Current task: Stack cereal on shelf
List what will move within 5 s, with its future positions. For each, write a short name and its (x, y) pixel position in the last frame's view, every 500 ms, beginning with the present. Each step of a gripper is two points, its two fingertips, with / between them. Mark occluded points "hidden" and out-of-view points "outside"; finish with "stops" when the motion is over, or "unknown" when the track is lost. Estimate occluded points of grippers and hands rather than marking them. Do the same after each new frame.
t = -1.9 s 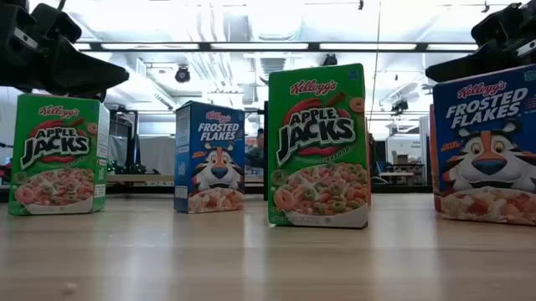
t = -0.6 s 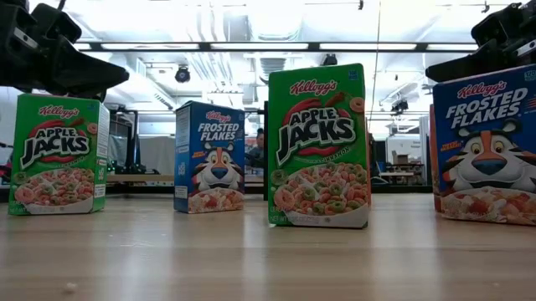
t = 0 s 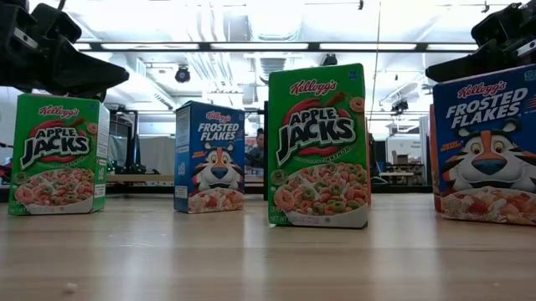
green Apple Jacks cereal box: (59, 155) (59, 155) (59, 155) (59, 155) (59, 155) (59, 155) (59, 155) (59, 155) (59, 155) (59, 155) (73, 135)
robot's left gripper: (127, 78)/(124, 75) (123, 10)/(120, 5) outside outside outside (128, 40)/(128, 34) (86, 94)/(73, 78) (85, 103)/(67, 89) (88, 115)/(71, 104) (82, 124)/(66, 116) (93, 103)/(78, 93)
robot's right gripper: (425, 94)/(425, 94) (422, 65)/(422, 65) (418, 42)/(418, 42) (429, 7)/(428, 7) outside outside outside stops

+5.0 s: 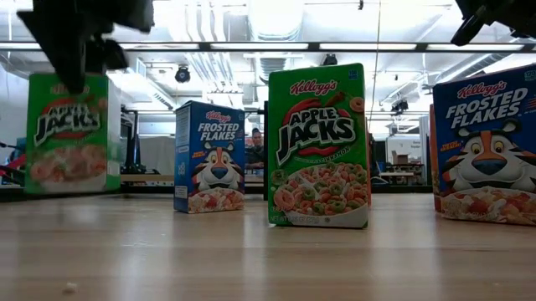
green Apple Jacks cereal box: (73, 135) (158, 65) (175, 89) (163, 115) (162, 118) (160, 124) (160, 139) (156, 147) (154, 148) (154, 148) (148, 148)
robot's left gripper: (93, 103)/(78, 93) (165, 44)/(155, 39) (180, 71)/(173, 71) (170, 98)/(162, 98) (168, 101)/(161, 100) (168, 108)/(162, 108) (166, 125)/(161, 124) (167, 133)/(161, 132) (168, 111)/(163, 111) (185, 96)/(188, 88) (170, 131)/(175, 132)

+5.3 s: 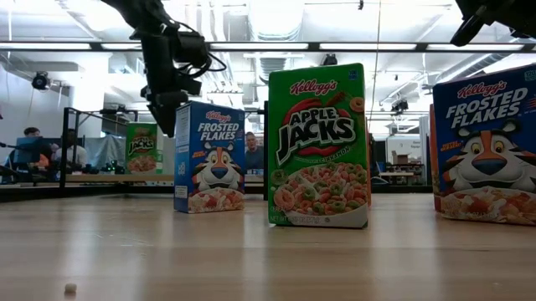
robot's left gripper: (166, 134)/(170, 136) (149, 116)/(148, 116) (145, 137)/(145, 137) (140, 137)/(140, 137) (136, 138)/(136, 138) (161, 139)/(161, 139) (165, 135)/(165, 135) (165, 136)/(165, 136) (141, 134)/(141, 134) (133, 144)/(133, 144) (138, 146)/(138, 146)

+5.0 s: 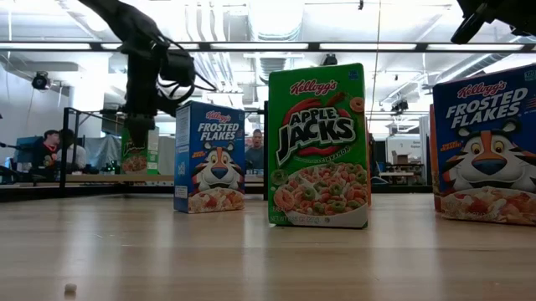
robot's left gripper: (138, 146)/(138, 146) (137, 147)/(137, 147) (135, 154)/(135, 154) (136, 154)/(136, 154) (141, 153)/(141, 153) (132, 151)/(132, 151) (132, 151)/(132, 151) (131, 148)/(131, 148) (131, 140)/(131, 140) (180, 94)/(180, 94) (197, 66)/(197, 66)

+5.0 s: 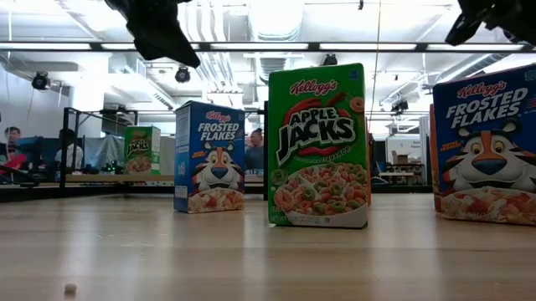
blue Frosted Flakes cereal box: (209, 157) (209, 157) (209, 157) (209, 157) (209, 157) (209, 157) (207, 156) (192, 124) (192, 97) (213, 100) (221, 110)
robot's left gripper: (197, 66)/(197, 66) (197, 76)/(198, 76) (198, 81)/(203, 68) (199, 98)/(215, 84) (201, 111)/(218, 101) (206, 121)/(221, 115) (206, 126)/(215, 123) (193, 94)/(185, 87) (203, 67)/(193, 66) (210, 83)/(204, 83) (227, 91)/(224, 91)

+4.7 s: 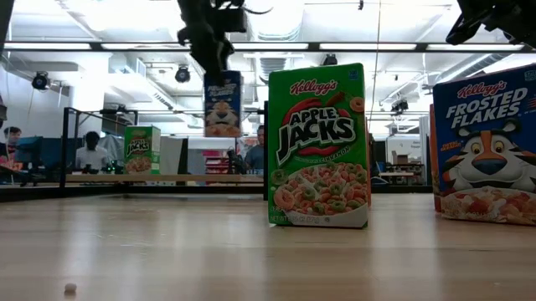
blue Frosted Flakes cereal box: (224, 104) (219, 115) (198, 138) (195, 145) (193, 148) stops
robot's left gripper: (226, 86)/(222, 86) (220, 99)/(217, 98) (201, 123)/(198, 123) (195, 131)/(192, 132) (196, 135)/(193, 135) (195, 134)/(192, 135) (196, 133)/(192, 134) (196, 113)/(194, 111) (210, 99)/(210, 96) (210, 94)/(213, 96) (205, 119)/(205, 119)

